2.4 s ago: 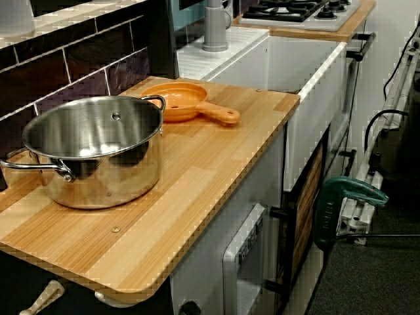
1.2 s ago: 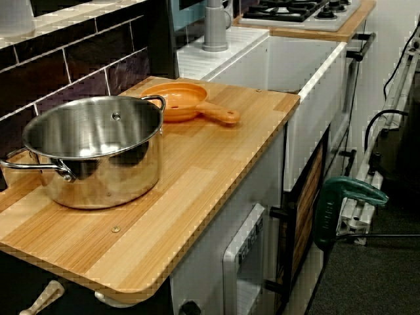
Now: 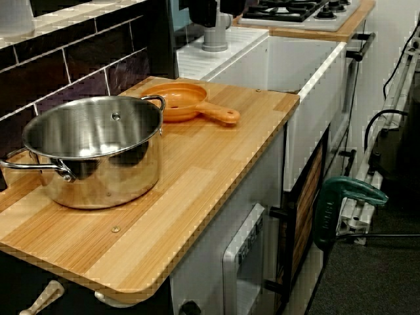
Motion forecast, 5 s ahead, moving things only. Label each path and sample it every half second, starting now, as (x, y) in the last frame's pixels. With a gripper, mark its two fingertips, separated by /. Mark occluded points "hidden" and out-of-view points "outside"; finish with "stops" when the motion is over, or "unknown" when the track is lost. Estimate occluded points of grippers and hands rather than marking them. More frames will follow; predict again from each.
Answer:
orange toy frying pan: (184, 103) (184, 103) (184, 103) (184, 103) (184, 103) (184, 103) (184, 103) (184, 103) (185, 102) (187, 99) (190, 86)
black robot gripper: (205, 25)/(232, 14) (201, 15)/(228, 5) (216, 42)/(242, 31) (231, 74)/(255, 62) (222, 86)/(246, 73) (213, 98)/(236, 84) (209, 109)/(232, 95) (212, 119)/(234, 105) (215, 119)/(233, 108) (219, 115)/(233, 105) (222, 100)/(238, 91)

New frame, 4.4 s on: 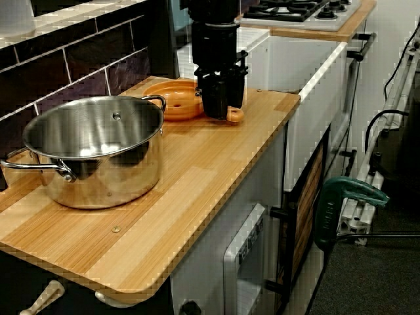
orange toy frying pan: (186, 102) (189, 89) (194, 61) (198, 37) hidden hidden hidden hidden hidden hidden hidden
black robot gripper: (218, 117)/(232, 108) (222, 103)/(237, 94) (228, 77)/(243, 67) (233, 53)/(249, 44) outside outside outside outside outside outside outside

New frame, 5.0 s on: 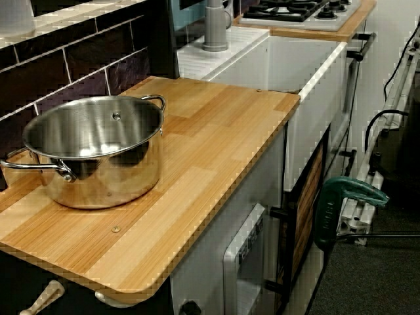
orange toy frying pan: hidden hidden hidden hidden hidden hidden hidden hidden (174, 1) (179, 8) (184, 15)
black robot gripper: outside outside outside outside outside outside outside outside (192, 6)/(219, 2) (207, 12)/(226, 6) (221, 17)/(233, 9)

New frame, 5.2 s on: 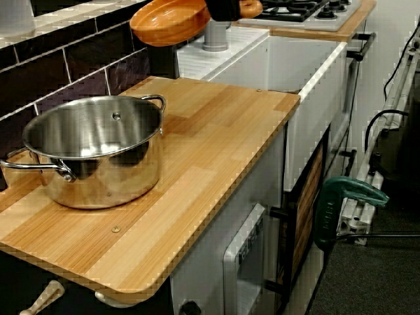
orange toy frying pan: (186, 18) (165, 10) (145, 3) (141, 0) (149, 0) (160, 2) (186, 13) (197, 32) (198, 57) (199, 79) (200, 93)
black robot gripper: (226, 20)/(236, 10) outside outside outside outside outside (235, 27)/(249, 17) (234, 42)/(249, 32) (234, 67)/(248, 57) (233, 90)/(248, 80) (234, 102)/(249, 92)

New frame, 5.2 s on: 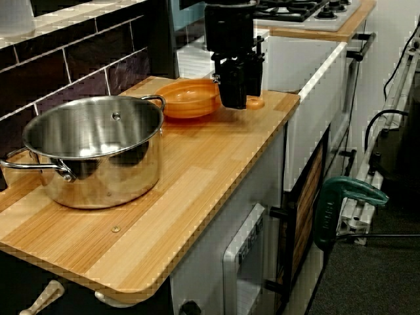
orange toy frying pan: (201, 98) (206, 107) (209, 112) (209, 112) (209, 112) (209, 112) (209, 112) (209, 112) (208, 112) (207, 111) (207, 98)
black robot gripper: (235, 107)/(249, 96) (235, 99)/(257, 85) (232, 87)/(257, 73) (222, 70)/(248, 59) (213, 78)/(239, 67) (206, 89)/(231, 78) (200, 98)/(226, 86) (200, 103)/(225, 90) (203, 105)/(223, 95) (210, 102)/(220, 96) (212, 85)/(221, 79)

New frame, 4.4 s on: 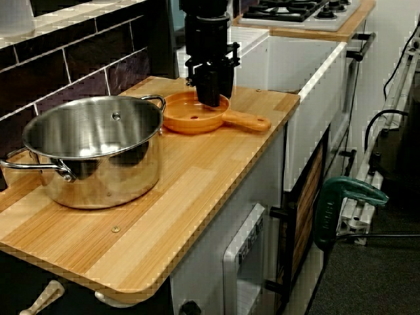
orange toy frying pan: (207, 114) (207, 101) (208, 83) (211, 58) (214, 33) (211, 21) (205, 17) (200, 15) (195, 17) (192, 30) (191, 38)
black robot gripper: (210, 105)/(220, 99) (212, 89)/(221, 83) (215, 68)/(223, 62) (221, 40)/(228, 36) (227, 13)/(233, 10) (227, 2)/(234, 0) (225, 1)/(231, 0) (223, 2)/(231, 2) (223, 7)/(238, 9) (220, 25)/(235, 30) (219, 36)/(233, 42)

